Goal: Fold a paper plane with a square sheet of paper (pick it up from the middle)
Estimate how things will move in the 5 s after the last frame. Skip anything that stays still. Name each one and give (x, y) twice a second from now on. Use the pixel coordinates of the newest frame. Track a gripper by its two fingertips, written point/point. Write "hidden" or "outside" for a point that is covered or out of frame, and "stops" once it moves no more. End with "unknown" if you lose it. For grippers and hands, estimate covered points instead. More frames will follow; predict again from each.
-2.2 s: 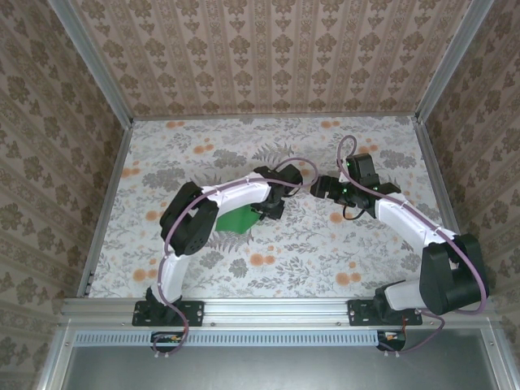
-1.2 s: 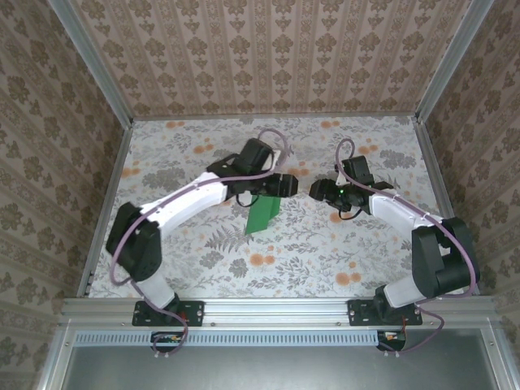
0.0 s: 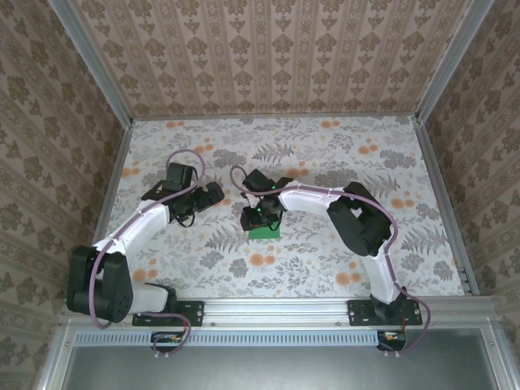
robot's left gripper: (194, 209)/(218, 196) (209, 207)/(230, 197) (255, 212)/(265, 210) (256, 218)/(262, 216) (256, 217)/(262, 216) (256, 217)/(262, 216) (257, 217)/(263, 215) (257, 217)/(263, 215) (259, 215)/(264, 214) (264, 210)/(269, 209) (263, 203)/(266, 202)
robot's right gripper: (245, 228)/(253, 227) (253, 233)/(265, 227) (286, 218)/(302, 221) (286, 224)/(298, 228) (286, 229)/(296, 233) (286, 234)/(293, 237) (286, 235)/(291, 238) (289, 233)/(290, 234) (286, 231)/(287, 231) (271, 221)/(272, 221) (271, 217)/(271, 217)

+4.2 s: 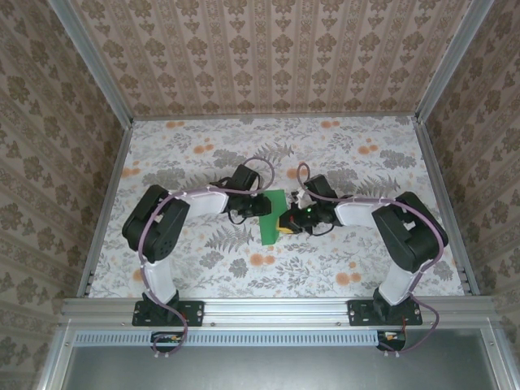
robot's left gripper: (263, 211)/(268, 211) (262, 207)/(267, 206) (264, 206)/(266, 206) (264, 207)/(266, 207) (265, 207)/(266, 207) (265, 207)/(266, 207) (266, 207)/(267, 207) (266, 207)/(267, 207) (266, 207)/(267, 207) (245, 196)/(251, 194) (246, 203)/(249, 202)
robot's right gripper: (277, 228)/(277, 228) (272, 219)/(272, 219) (271, 217)/(271, 218) (270, 217)/(271, 217) (270, 216)/(270, 216) (269, 217)/(269, 217) (268, 218)/(269, 218) (269, 219)/(269, 219) (269, 219)/(269, 219) (265, 215)/(270, 219) (268, 218)/(270, 219)

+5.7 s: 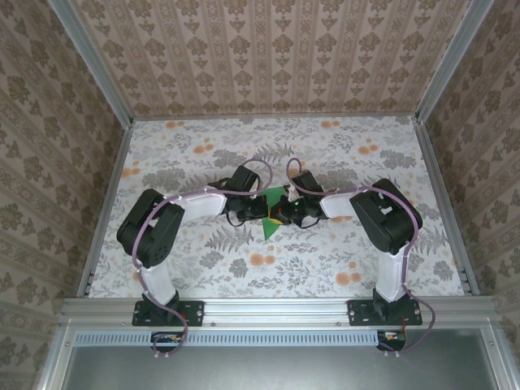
robot's left gripper: (265, 215)/(265, 215) (265, 215)/(265, 215) (265, 215)/(265, 215) (265, 210)/(265, 210) (273, 215)/(274, 215) (277, 224)/(277, 224) (273, 227)/(274, 227) (272, 227)/(272, 227) (265, 234)/(265, 234) (265, 226)/(265, 226) (267, 229)/(267, 229)
robot's right gripper: (269, 219)/(270, 219) (272, 214)/(272, 215) (278, 218)/(278, 218) stops

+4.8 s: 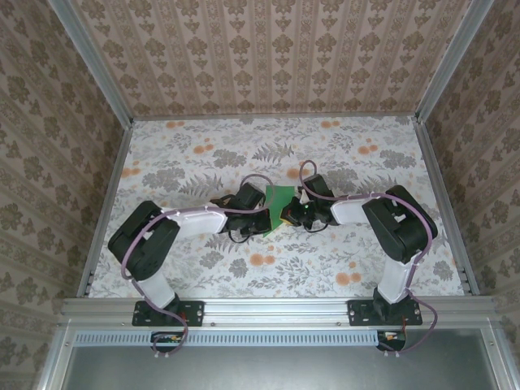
robot's left gripper: (268, 227)/(268, 227) (267, 229)/(267, 229) (267, 229)/(267, 229) (266, 230)/(266, 230) (266, 230)/(266, 230) (266, 230)/(266, 230) (266, 230)/(266, 230) (266, 230)/(266, 230) (265, 234)/(265, 234) (262, 240)/(264, 240) (260, 225)/(266, 224)
robot's right gripper: (282, 218)/(282, 218) (280, 219)/(281, 219) (273, 224)/(273, 224) (284, 214)/(284, 215) (299, 199)/(300, 200) (279, 219)/(279, 219) (297, 210)/(297, 210) (277, 218)/(277, 218) (275, 219)/(276, 219) (276, 220)/(276, 220) (280, 215)/(287, 219)

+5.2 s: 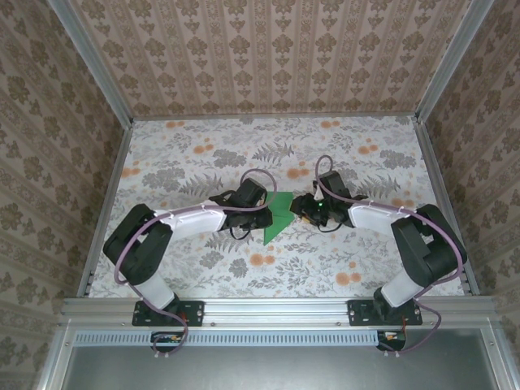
green paper sheet: (278, 214) (278, 214) (278, 214) (278, 214) (278, 214) (277, 214) (281, 212) (288, 210) (294, 208) stops
robot's left gripper: (265, 221)/(268, 220) (269, 211)/(273, 210) (271, 220)/(271, 220) (266, 221)/(266, 221) (266, 221)/(266, 221) (266, 221)/(266, 221) (263, 219)/(266, 219) (238, 203)/(257, 201) (249, 197)/(273, 201) (277, 207)/(292, 219) (282, 210)/(292, 220)
robot's right gripper: (290, 210)/(299, 216) (290, 211)/(300, 217) (290, 210)/(299, 216) (288, 212)/(296, 217) (286, 213)/(293, 218) (282, 213)/(287, 217) (281, 219)/(282, 220) (293, 202)/(294, 202) (296, 203)/(296, 203) stops

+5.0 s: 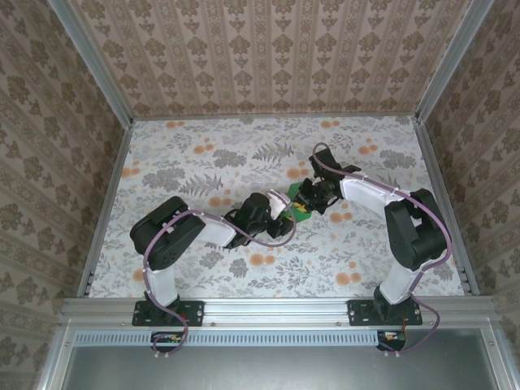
robot's left gripper: (282, 211)/(292, 220) (286, 212)/(290, 216) (287, 214)/(289, 216) (290, 215)/(291, 216) (289, 216)/(290, 216) (290, 216)/(291, 216) (290, 217)/(292, 217) (287, 216)/(290, 216) (281, 210)/(285, 210) (290, 216)/(292, 216) (289, 218)/(291, 217)
robot's right gripper: (295, 205)/(297, 207) (293, 202)/(298, 207) (305, 181)/(316, 191) (302, 201)/(312, 208) (300, 203)/(308, 210) (296, 203)/(304, 210) (297, 204)/(305, 211) stops

